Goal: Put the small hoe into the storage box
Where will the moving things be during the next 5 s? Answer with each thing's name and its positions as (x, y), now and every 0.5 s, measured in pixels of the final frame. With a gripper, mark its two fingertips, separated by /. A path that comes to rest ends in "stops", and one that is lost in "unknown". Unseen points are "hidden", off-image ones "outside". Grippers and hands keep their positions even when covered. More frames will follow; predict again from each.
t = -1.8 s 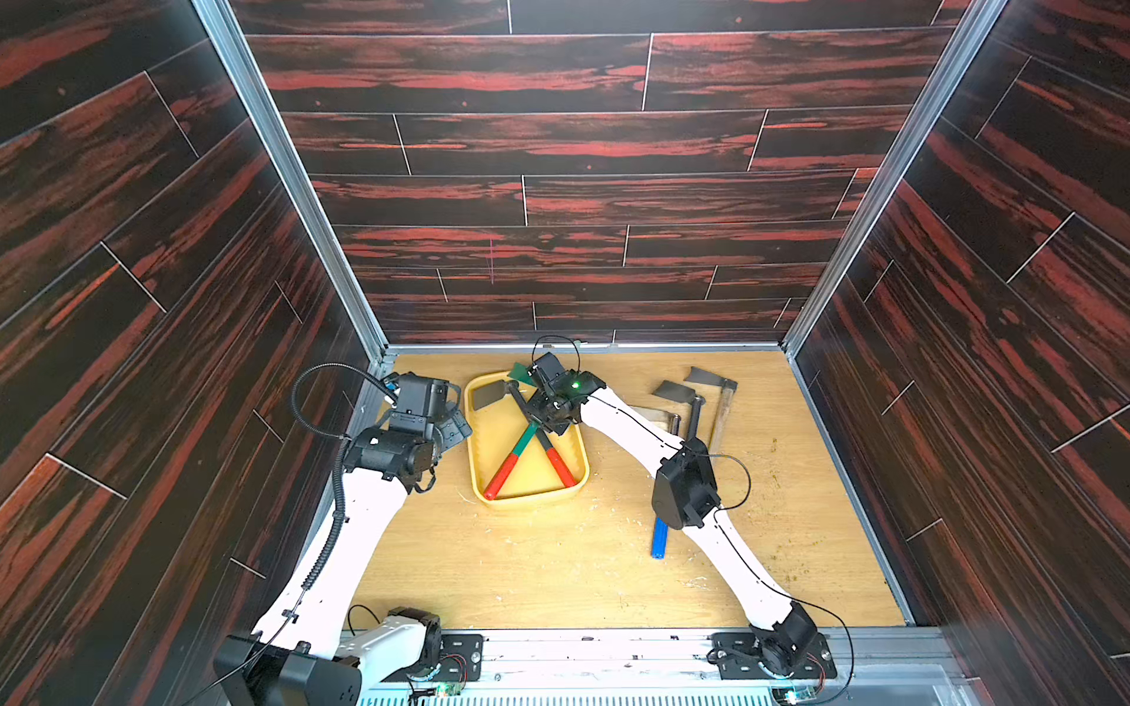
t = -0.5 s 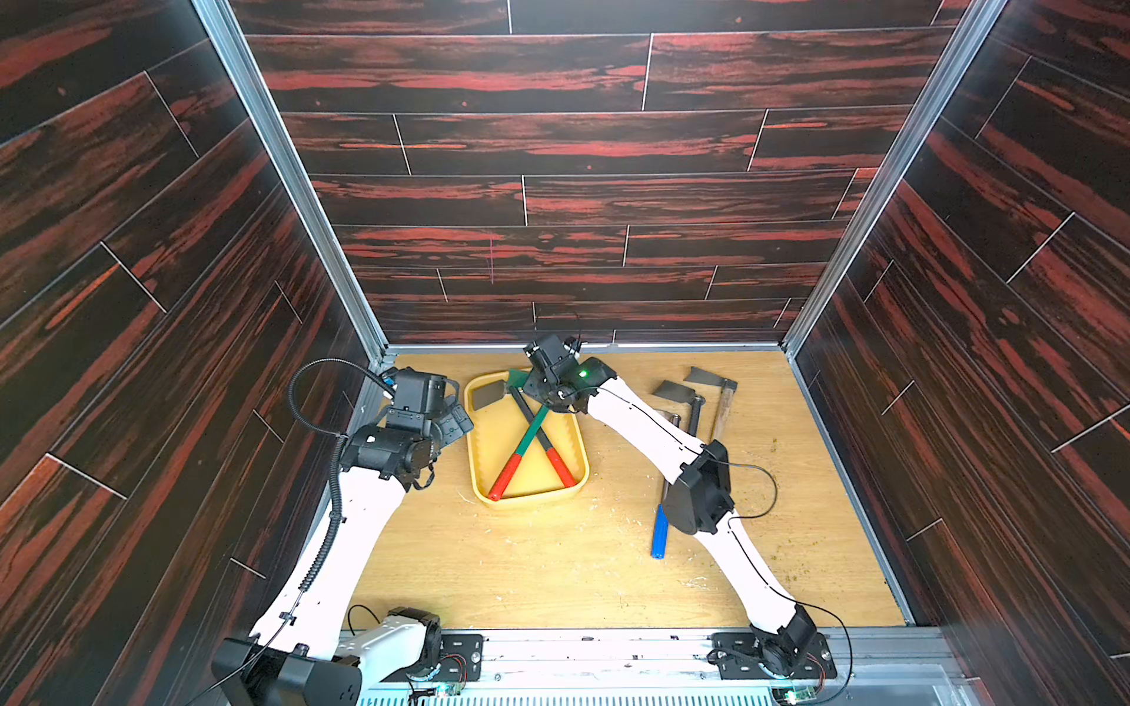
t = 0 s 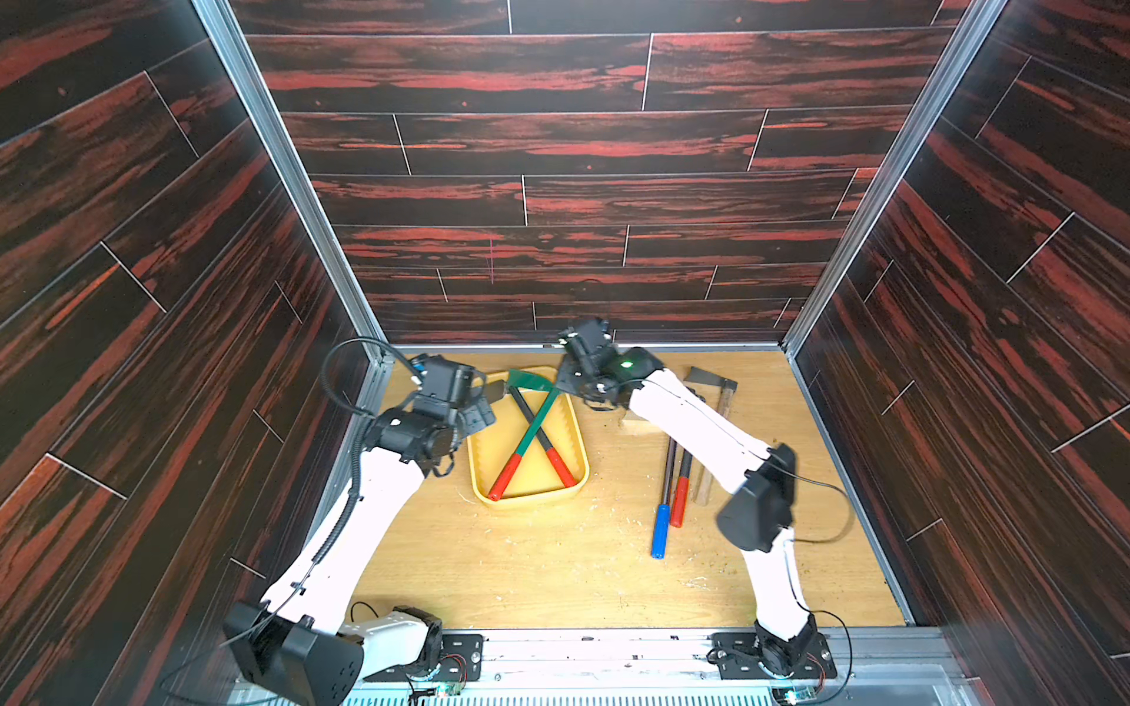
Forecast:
robot's left gripper: (437, 426)/(480, 405) (485, 411)/(528, 400) (524, 400)/(567, 393) (565, 410)/(606, 409) (602, 422)/(641, 424) (621, 433)/(658, 436) (634, 448)/(668, 452) (643, 451)/(675, 454) (646, 461)/(677, 465) (645, 468)/(677, 475) (642, 466)/(671, 473)
robot's right gripper: (563, 375)/(578, 381) (651, 382)/(667, 388) (704, 395)/(720, 403) (736, 401)/(752, 411) (760, 402)/(776, 413) (759, 406)/(774, 418) (763, 409)/(778, 421) stops

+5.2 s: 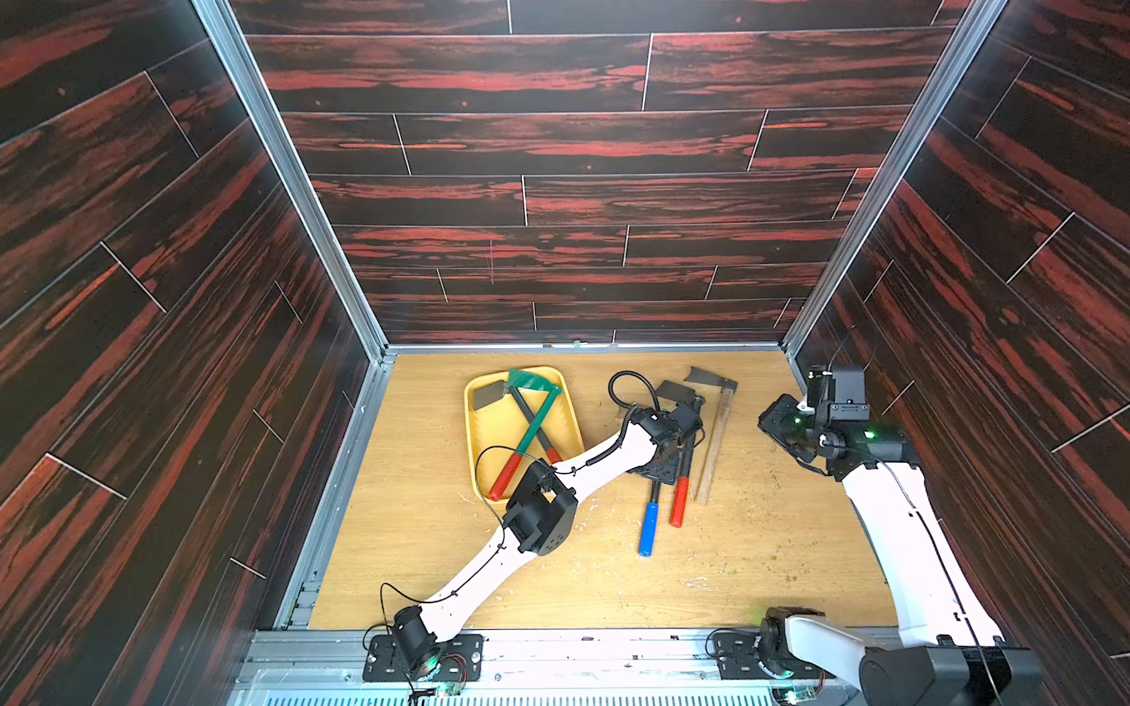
blue-handled hoe: (650, 478) (645, 477) (641, 476) (638, 472) (637, 466) (635, 455) (619, 436) (593, 420) (559, 417) (534, 413) (524, 410)
robot's left gripper: (636, 468)/(664, 476) (641, 469)/(659, 474) (645, 471)/(655, 474) (644, 471)/(654, 474) (644, 465)/(654, 468) (640, 459)/(650, 463) (639, 437)/(650, 441) (600, 418)/(611, 421) (566, 423)/(578, 426) (539, 421)/(550, 421) (526, 419)/(537, 419)

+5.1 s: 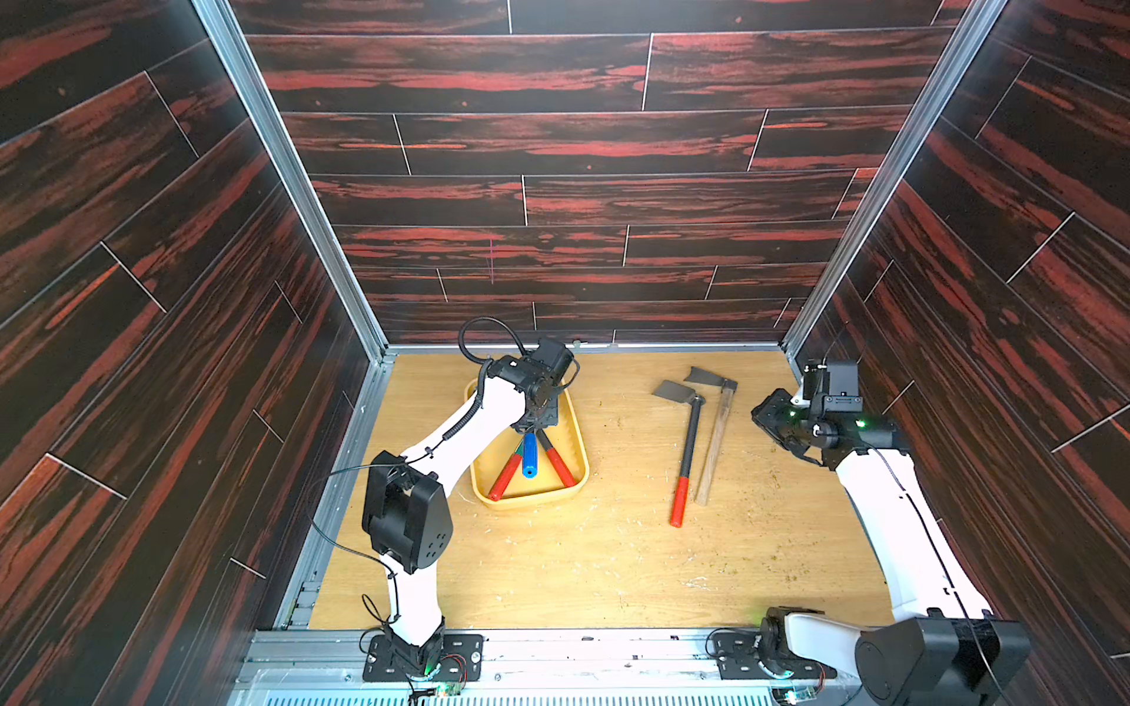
robot's left gripper: (524, 418)/(535, 418) (523, 419)/(534, 418) (526, 421)/(536, 420) (527, 429)/(536, 428) (531, 425)/(541, 423) (524, 424)/(553, 420) (511, 414)/(549, 407) (484, 411)/(529, 398) (449, 427)/(495, 410) (438, 428)/(483, 407) (438, 431)/(483, 410)
robot's right gripper: (754, 410)/(767, 422) (753, 412)/(766, 424) (753, 414)/(766, 426) (754, 414)/(767, 426) (755, 415)/(768, 427) (754, 415)/(767, 427) (755, 413)/(769, 425) (723, 409)/(739, 419) (699, 422)/(715, 429) (690, 434)/(705, 441) (686, 440)/(700, 446)

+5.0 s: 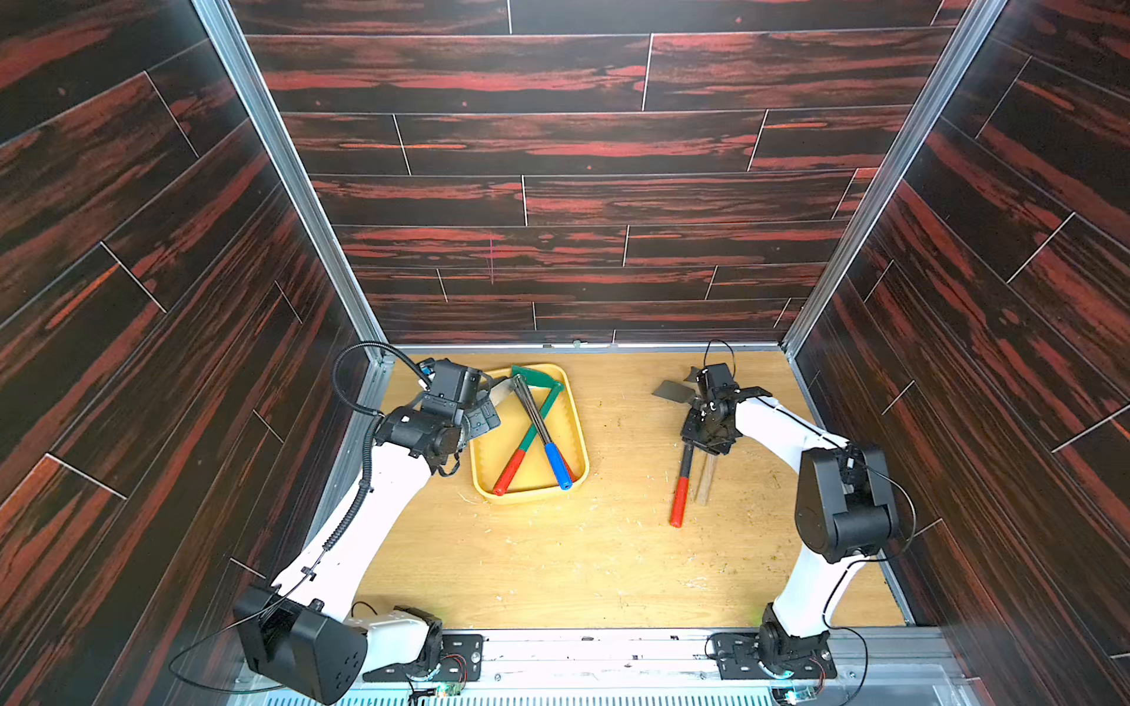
black hoe with red grip: (683, 450) (683, 450) (683, 450) (683, 450) (683, 448) (682, 442) (680, 428) (662, 404) (631, 396) (599, 390) (575, 391)
robot's left gripper: (438, 431)/(483, 410) (438, 432)/(483, 411) (440, 432)/(484, 412) (440, 432)/(485, 412) (444, 432)/(488, 412) (444, 433)/(489, 412) (443, 433)/(487, 412) (438, 434)/(483, 413) (419, 435)/(463, 409) (404, 441)/(448, 413) (382, 444)/(426, 411)
robot's right gripper: (686, 440)/(700, 446) (683, 445)/(697, 451) (682, 451)/(696, 457) (682, 448)/(695, 453) (683, 447)/(692, 451) (685, 448)/(693, 452) (680, 428)/(689, 432) (662, 400)/(671, 403) (627, 377)/(637, 377) (588, 383)/(597, 380) (571, 383)/(580, 380)

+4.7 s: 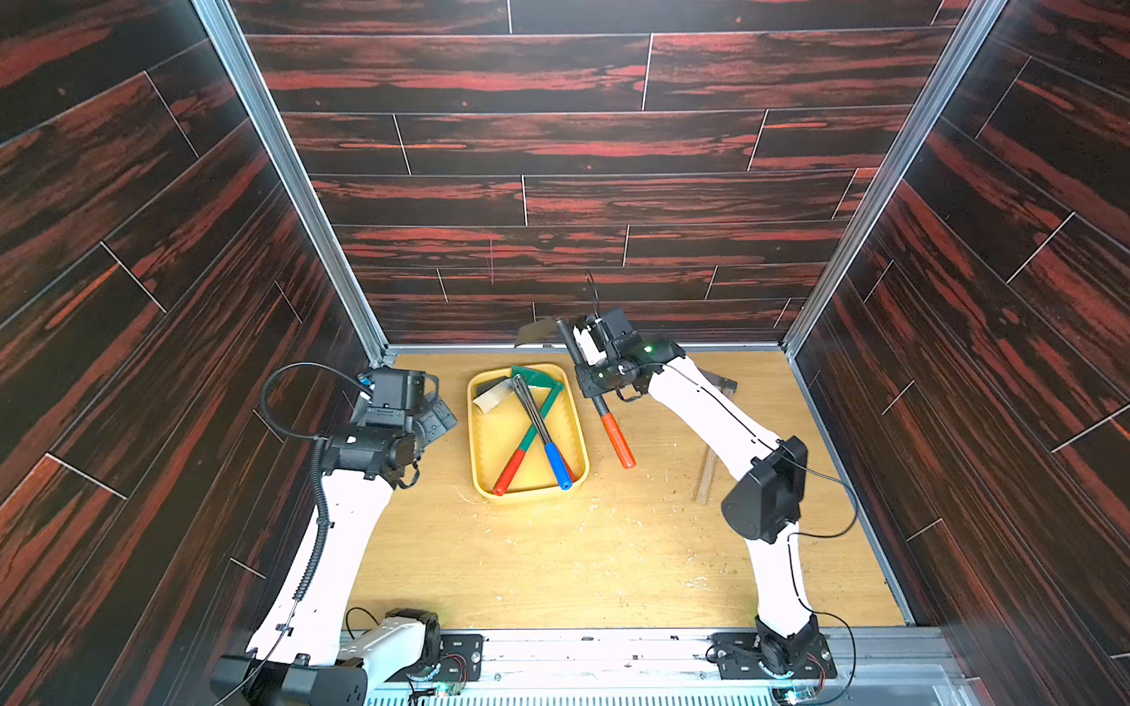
black hoe with red grip: (584, 387) (567, 395) (558, 401) (549, 412) (549, 419) (547, 424) (544, 427) (544, 427) (545, 431) (552, 430) (550, 422)
robot's left gripper: (394, 442)/(438, 411) (375, 444)/(419, 410) stops
robot's right gripper: (581, 382)/(590, 379) (562, 391)/(571, 387) (553, 399)/(562, 395) (543, 410)/(551, 405) (547, 418)/(555, 413) (548, 425)/(556, 420) (543, 429)/(551, 424) (543, 429)/(551, 423) (542, 426)/(551, 420) (537, 420)/(547, 413) (555, 403)/(565, 399)

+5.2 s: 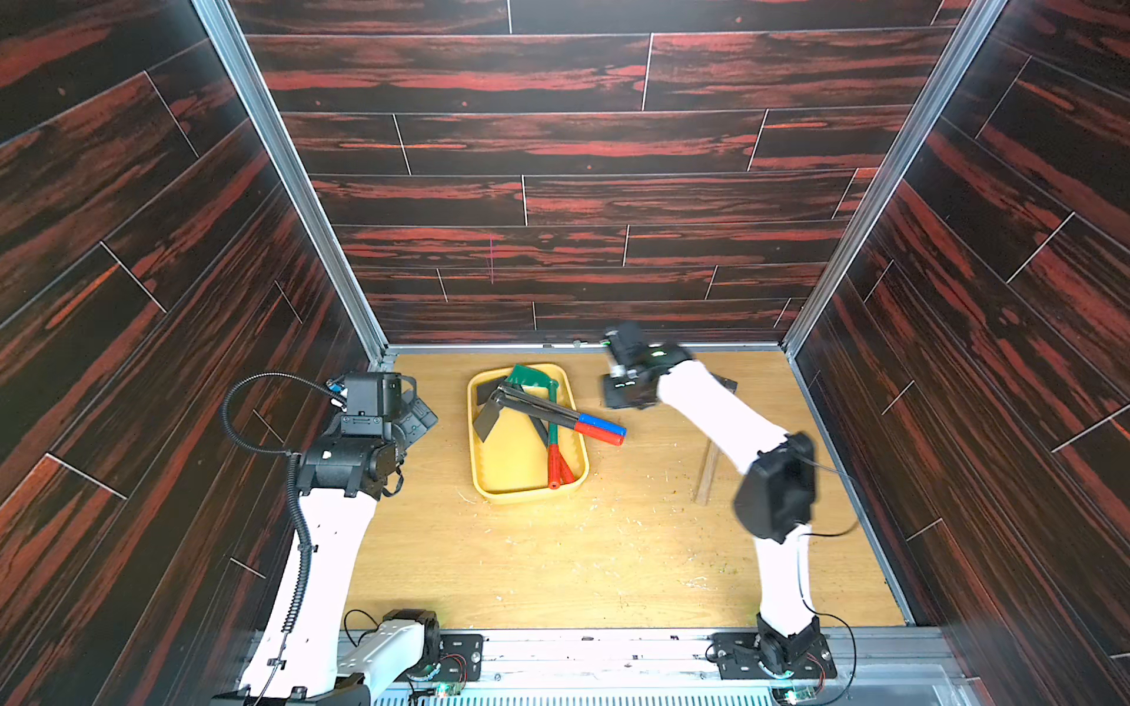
black hoe with red grip: (547, 418) (546, 422) (544, 425) (538, 435) stops
robot's left gripper: (373, 445)/(416, 409) (379, 446)/(421, 411) (380, 449)/(422, 414) (380, 448)/(422, 413) (379, 448)/(421, 412) (391, 443)/(433, 410) (454, 413)/(500, 394) (506, 392)/(553, 383) (468, 403)/(515, 388) (463, 408)/(509, 392) (461, 410)/(508, 393)
robot's right gripper: (610, 399)/(620, 398) (619, 417)/(629, 417) (603, 423)/(611, 423) (573, 449)/(581, 447) (568, 458)/(577, 455) (588, 427)/(597, 425) (677, 407)/(689, 410) (729, 430)/(743, 437) (718, 435)/(730, 442) (717, 427)/(729, 434) (713, 424)/(722, 429)

